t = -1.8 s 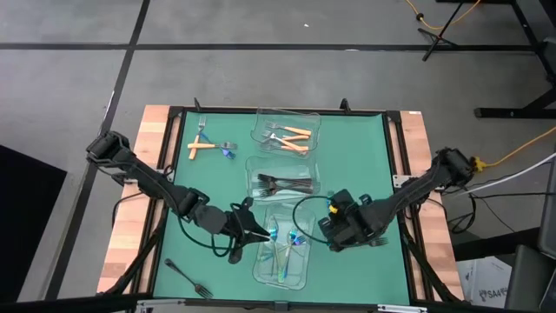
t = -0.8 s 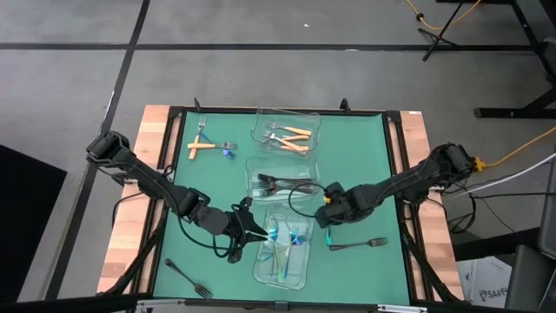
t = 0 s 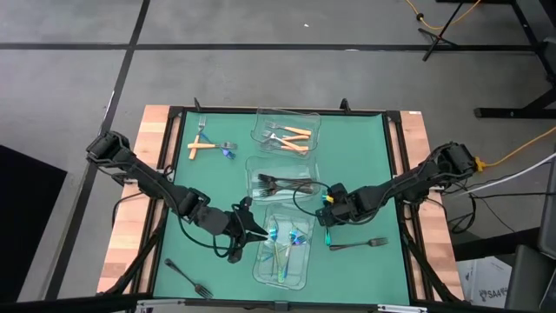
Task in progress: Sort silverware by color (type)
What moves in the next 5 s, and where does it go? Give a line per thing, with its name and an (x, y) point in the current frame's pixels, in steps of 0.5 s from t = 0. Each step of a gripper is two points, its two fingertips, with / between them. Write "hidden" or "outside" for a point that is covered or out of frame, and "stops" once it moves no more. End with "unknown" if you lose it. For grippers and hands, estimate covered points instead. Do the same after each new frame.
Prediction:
iridescent fork: (327, 221) (327, 221) (327, 221) (327, 221) (327, 219) (327, 216) (328, 213) (302, 226) (291, 242) (291, 246) (287, 251)
robot's right gripper: (327, 211)/(333, 209) (325, 210)/(330, 208) (325, 211)/(330, 209) (325, 210)/(330, 208) (327, 210)/(328, 209) (329, 208)/(329, 208) (324, 205)/(324, 205) (301, 214)/(301, 214) (289, 227)/(289, 227) (289, 231)/(289, 231) (288, 233)/(290, 232)

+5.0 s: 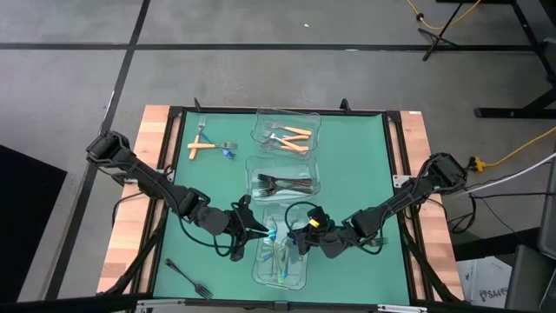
robot's left gripper: (269, 232)/(268, 235) (269, 232)/(268, 235) (269, 230)/(269, 234) (269, 229)/(269, 233) (269, 229)/(269, 233) (269, 229)/(269, 233) (270, 228)/(270, 231) (272, 222)/(272, 226) (273, 221)/(273, 224) stops
robot's right gripper: (288, 233)/(290, 232) (289, 236)/(290, 235) (303, 236)/(304, 234) (329, 247)/(331, 245) (362, 249)/(365, 249) (361, 244)/(364, 244) (360, 240)/(363, 239) (361, 243)/(363, 241) stops

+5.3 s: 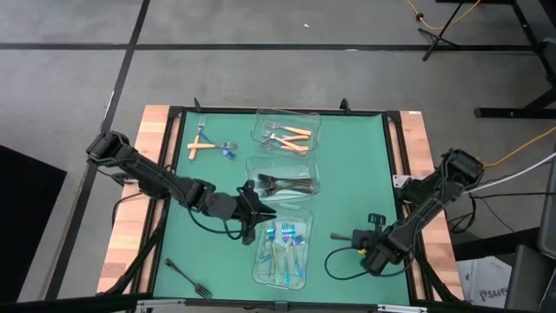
black fork: (360, 240) (358, 236) (344, 223) (320, 212) (296, 201) (295, 197) (294, 195) (294, 195) (294, 195) (294, 195) (290, 189)
robot's left gripper: (276, 213)/(277, 216) (280, 207)/(280, 210) (284, 202)/(285, 205) (284, 210)/(284, 212) (284, 209)/(284, 211) (284, 207)/(284, 209) (284, 205)/(285, 206) (284, 210)/(285, 211) (284, 211)/(285, 211) (285, 211)/(285, 211) (285, 206)/(285, 206)
robot's right gripper: (365, 242)/(365, 242) (365, 235)/(365, 235) (350, 220)/(350, 220) (318, 198)/(318, 198) (300, 194)/(300, 194) (297, 191)/(297, 191) (296, 187)/(296, 187) (296, 187)/(296, 187) (296, 187)/(296, 187) (294, 189)/(291, 186) (288, 188)/(284, 183)

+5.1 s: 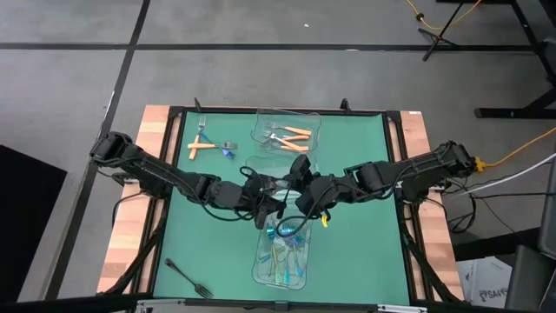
black fork: (289, 188) (293, 180) (292, 179) (292, 174) (291, 175) (287, 184) (285, 190) (285, 190) (284, 187) (283, 182) (286, 168)
robot's left gripper: (286, 203)/(286, 203) (289, 196)/(289, 196) (286, 196)/(286, 196) (288, 184)/(288, 184) (291, 191)/(291, 191) (287, 201)/(287, 201) (287, 201)/(287, 201) (287, 201)/(287, 201) (287, 197)/(287, 197) (287, 188)/(288, 194) (284, 187)/(286, 194)
robot's right gripper: (288, 188)/(285, 182) (298, 176)/(296, 171) (306, 170)/(304, 164) (337, 164)/(339, 156) (318, 166)/(320, 157) (291, 187)/(292, 177) (281, 199)/(281, 189) (279, 196)/(279, 195) (279, 191)/(279, 191) (278, 185)/(278, 185) (286, 168)/(286, 168)

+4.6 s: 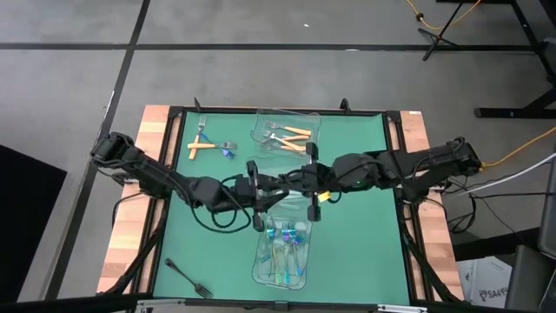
black fork: (282, 181) (287, 165) (284, 174) stops
black fork: (189, 278) (189, 278) (189, 278) (189, 278) (189, 278) (189, 278) (189, 278) (189, 278) (192, 276) (205, 267) (221, 256)
robot's left gripper: (287, 187)/(289, 194) (282, 187)/(284, 194) (278, 204)/(279, 210) (261, 248)/(261, 254) (201, 279)/(201, 285) (189, 284)/(188, 290) (188, 283)/(187, 289) (194, 278)/(192, 284) (197, 276)/(196, 280) (208, 270)/(208, 270) (225, 256)/(225, 256)
robot's right gripper: (279, 182)/(279, 182) (287, 166)/(287, 166) (282, 170)/(282, 170) (286, 179)/(286, 179) (286, 181)/(286, 181) (287, 180)/(287, 178) (287, 181)/(286, 177) (287, 181)/(286, 177) (287, 180)/(287, 176) (294, 174)/(294, 169) (306, 166)/(306, 161)

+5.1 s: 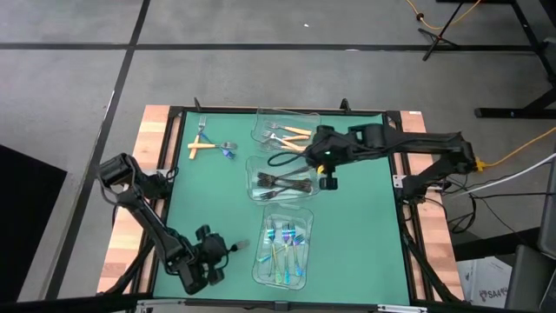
black fork: (224, 254) (232, 231) (241, 212) (258, 213) (269, 214) (273, 214) (275, 211) (278, 206) (280, 203) (283, 201) (286, 200)
robot's left gripper: (228, 253)/(228, 253) (239, 232)/(239, 232) (241, 208)/(241, 208) (258, 208)/(258, 208) (282, 213)/(282, 213) (286, 215)/(286, 215) (288, 210)/(287, 211) (289, 205)/(289, 206) (291, 199)/(291, 199) stops
robot's right gripper: (309, 164)/(309, 160) (315, 161)/(315, 156) (299, 175)/(298, 170) (290, 184)/(288, 179) (294, 189)/(293, 184) (289, 202)/(286, 198) (293, 208)/(289, 204) (290, 206)/(286, 202) stops

